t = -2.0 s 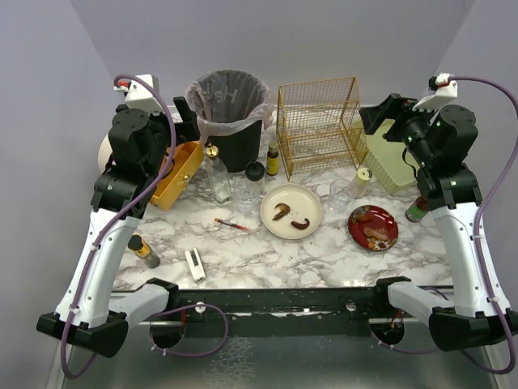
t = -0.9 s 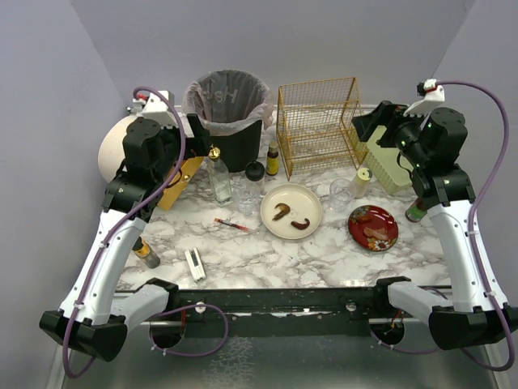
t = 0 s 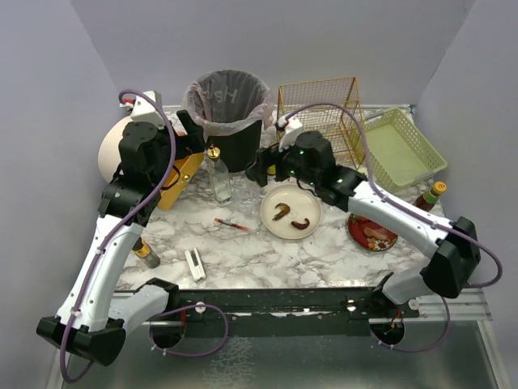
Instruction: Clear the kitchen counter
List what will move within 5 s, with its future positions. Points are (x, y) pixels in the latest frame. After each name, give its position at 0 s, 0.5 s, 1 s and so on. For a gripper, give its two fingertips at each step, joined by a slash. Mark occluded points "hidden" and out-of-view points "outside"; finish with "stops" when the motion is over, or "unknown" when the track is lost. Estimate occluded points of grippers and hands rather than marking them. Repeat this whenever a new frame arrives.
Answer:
clear glass bottle with gold spout: (218, 175) (218, 175) (218, 175) (219, 174) (245, 147) (271, 120) (310, 94) (340, 71) (346, 65) (346, 62) (340, 61)
robot's left gripper: (170, 133)/(202, 127) (162, 137)/(194, 129) (161, 138)/(193, 129) (161, 138)/(193, 130) (153, 138)/(186, 129) (136, 141)/(171, 130) (141, 140)/(176, 131) (146, 143)/(180, 134) (150, 143)/(184, 137) stops
robot's right gripper: (248, 170)/(272, 157) (210, 181)/(234, 166) (203, 173)/(225, 162) (205, 172)/(222, 164) (202, 172)/(216, 161) (235, 126)/(254, 114) (314, 76)/(335, 73) (329, 59)/(349, 58) (335, 53)/(353, 53) (335, 50)/(352, 49) (330, 47)/(347, 47)

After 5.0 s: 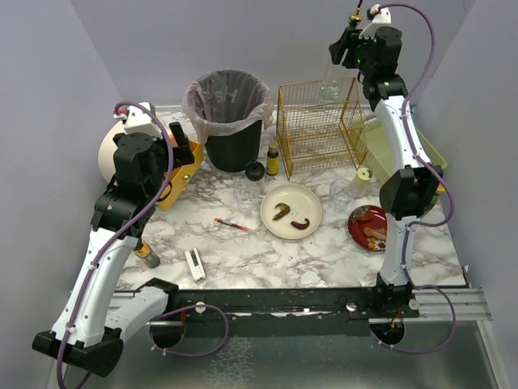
clear glass bottle with gold spout: (339, 61) (330, 81) (333, 97) stops
robot's left gripper: (153, 145)/(187, 139) (155, 149)/(189, 143) (159, 149)/(192, 144) (161, 149)/(194, 144) (161, 151)/(194, 147) (162, 154)/(195, 149) (163, 154)/(195, 149) (168, 155)/(199, 150) (173, 157)/(204, 152) (181, 159)/(210, 153) (186, 161)/(214, 153)
robot's right gripper: (330, 47)/(346, 47) (322, 68)/(337, 68) (325, 89)/(341, 87) (329, 90)/(345, 88) (330, 94)/(345, 92) (328, 88)/(352, 85) (346, 73)/(374, 73) (388, 107)/(418, 120) (415, 144)/(440, 163) (424, 163)/(444, 188) (439, 175)/(459, 200)

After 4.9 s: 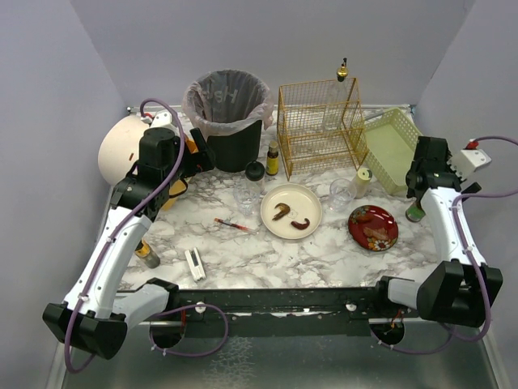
sauce bottle with green label: (425, 203) (424, 202) (424, 200) (416, 187) (381, 150) (346, 112) (323, 89) (319, 86) (315, 90) (315, 107) (315, 113)
robot's right gripper: (439, 177)/(458, 202) (431, 174)/(450, 194) (433, 180)/(441, 187) (436, 170)/(446, 178) (432, 130)/(443, 135) (366, 90)/(378, 91) (321, 56)/(332, 54) (312, 55)/(322, 53) (310, 70)/(319, 67) (310, 94)/(319, 91) (310, 97)/(319, 95)

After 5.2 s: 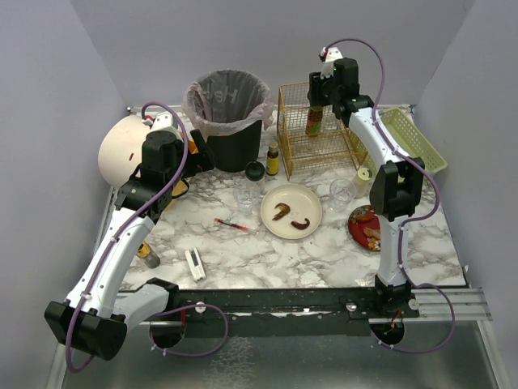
spice jar with orange label: (144, 251) (144, 251) (144, 251) (144, 251) (144, 251) (144, 251) (144, 251) (147, 250) (149, 246) (159, 237) (178, 221)
robot's left gripper: (183, 160)/(212, 153) (175, 162)/(205, 155) (125, 193)/(156, 173) (131, 239)/(158, 216) (136, 248)/(161, 224) (142, 259)/(164, 234) (133, 250)/(152, 224) (135, 244)/(150, 223) (140, 243)/(149, 230) (146, 236)/(156, 224) (163, 218)/(177, 208)
robot's right gripper: (308, 96)/(321, 92) (308, 78)/(327, 72) (313, 79)/(333, 73) (314, 99)/(333, 93) (312, 105)/(332, 100) (311, 108)/(329, 103) (308, 110)/(326, 105) stops

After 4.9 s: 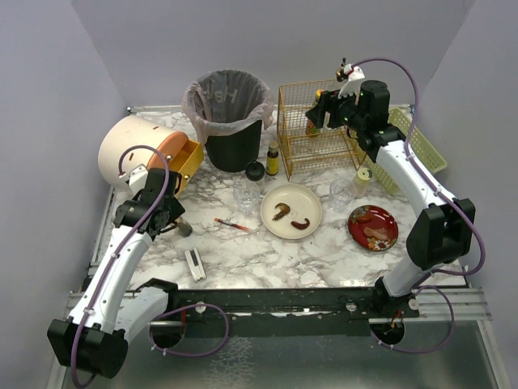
spice jar with orange label: (177, 221) (181, 220) (182, 219) (189, 221) (220, 232) (250, 243) (258, 244) (260, 242) stops
robot's left gripper: (164, 218)/(175, 210) (158, 219)/(184, 206) (163, 210)/(183, 201) (172, 209)/(186, 203) (191, 201)/(205, 198) (242, 225)/(257, 227) (253, 224)/(275, 227) (248, 206)/(278, 211) (216, 143)/(246, 141) (206, 143)/(233, 139) (205, 143)/(232, 140)
robot's right gripper: (307, 113)/(325, 108) (307, 114)/(325, 110) (308, 119)/(326, 114) (310, 120)/(328, 115) (316, 122)/(335, 116) (321, 128)/(341, 124) (322, 132)/(341, 129) (322, 138)/(341, 134) (280, 178)/(298, 166) (246, 233)/(264, 211) (246, 243)/(264, 222)

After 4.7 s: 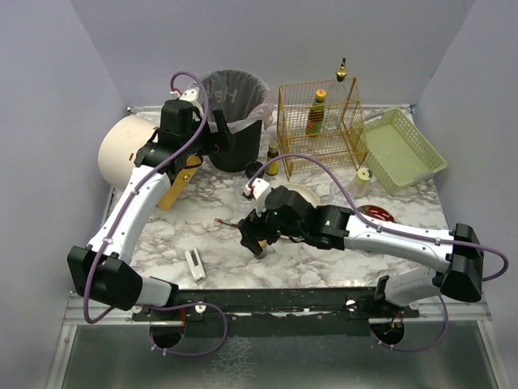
spice jar with orange label: (261, 241) (261, 240) (261, 240) (264, 227) (282, 172) (300, 117) (309, 85) (302, 99) (301, 111) (300, 115) (301, 116)
robot's left gripper: (207, 142)/(234, 139) (206, 146)/(232, 142) (205, 147)/(231, 143) (204, 148)/(230, 144) (201, 147)/(227, 143) (200, 150)/(226, 145) stops
robot's right gripper: (242, 240)/(261, 218) (249, 242)/(266, 224) (253, 241)/(264, 229) (256, 233)/(266, 224) (275, 160)/(289, 152) (306, 90)/(321, 86) (302, 76)/(316, 72) (297, 87)/(310, 83) (297, 101)/(308, 98) stops

